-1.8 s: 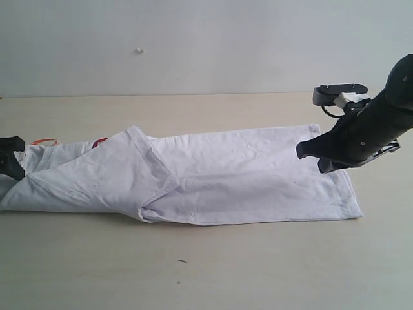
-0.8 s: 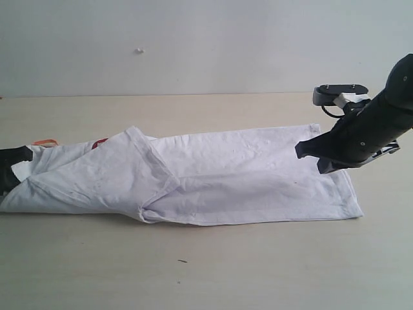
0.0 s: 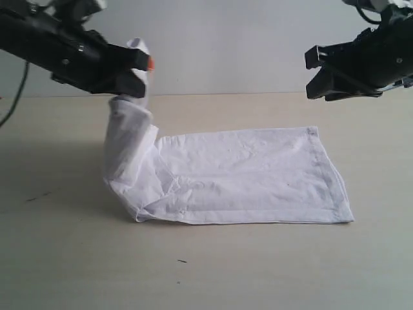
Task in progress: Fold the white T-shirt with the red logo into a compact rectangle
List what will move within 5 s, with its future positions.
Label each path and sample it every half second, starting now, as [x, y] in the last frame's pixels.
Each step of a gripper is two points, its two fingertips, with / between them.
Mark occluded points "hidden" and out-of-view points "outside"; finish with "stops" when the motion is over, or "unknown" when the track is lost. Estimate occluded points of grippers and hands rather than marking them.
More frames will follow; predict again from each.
white T-shirt with red logo: [223, 170] [233, 174] [243, 177] [247, 179] [242, 178] [258, 168] [332, 166] [348, 169] [348, 171] [284, 186] [219, 201]
robot's left gripper: [150, 96]/[153, 96] [256, 116]/[294, 117] [184, 90]/[210, 91] [150, 110]/[176, 112] [149, 99]/[175, 102] [149, 97]/[175, 101] [149, 97]/[175, 101] [168, 113]/[191, 122] [171, 128]/[194, 138] [129, 105]/[153, 110] [120, 110]/[144, 118]
robot's right gripper: [303, 91]/[322, 94] [313, 87]/[337, 88] [317, 164]/[341, 168] [286, 180]/[307, 187] [276, 180]/[287, 184] [297, 116]/[299, 116] outside [409, 97]/outside [342, 178]/[342, 178] [247, 208]/[247, 208] [167, 197]/[168, 197]

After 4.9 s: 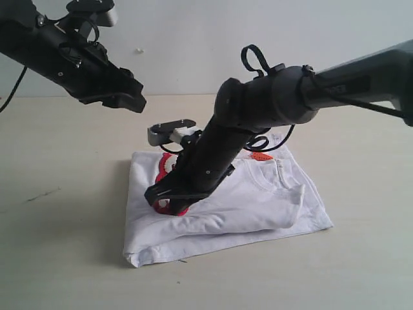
white T-shirt with red logo: [219, 201] [219, 201] [219, 201] [219, 201] [216, 200] [232, 191] [276, 172] [284, 173] [275, 177] [236, 194] [229, 200]
robot's left gripper: [122, 103]/[146, 110] [133, 154]/[154, 167] [156, 195]/[174, 215] [156, 190]/[174, 209] [157, 185]/[175, 204] [149, 180]/[164, 203] [150, 172]/[165, 195] [150, 168]/[165, 191] [125, 129]/[129, 132] [121, 131]/[122, 132] [167, 170]/[168, 170]
robot's right gripper: [169, 211]/[169, 211] [262, 155]/[284, 153] [279, 192]/[302, 193] [279, 200]/[303, 201] [275, 204]/[279, 204] [285, 119]/[289, 119] [355, 105]/[365, 98] [325, 134]/[330, 132] [273, 195]/[273, 195] [196, 214]/[196, 214] [257, 159]/[257, 159]

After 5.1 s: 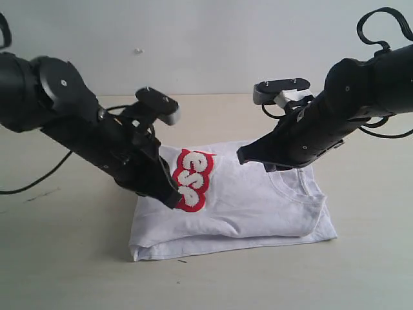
white T-shirt with red logo: [227, 201] [218, 207] [214, 209] [212, 204] [213, 190] [223, 183] [222, 186] stops
robot's left gripper: [176, 195]/[176, 195] [149, 234]/[149, 234] [144, 227]/[144, 227] [126, 186]/[126, 186] [127, 167]/[128, 167] [118, 134]/[118, 135] [115, 130]/[115, 131] [109, 122]/[109, 122] [84, 76]/[84, 76] outside outside
robot's right gripper: [263, 167]/[263, 167] [267, 132]/[267, 132] [280, 167]/[288, 165] [268, 193]/[291, 191] [253, 131]/[254, 131] [251, 124]/[267, 119] [274, 86]/[292, 84] [287, 179]/[287, 179] [290, 138]/[291, 138] [365, 15]/[365, 15] outside

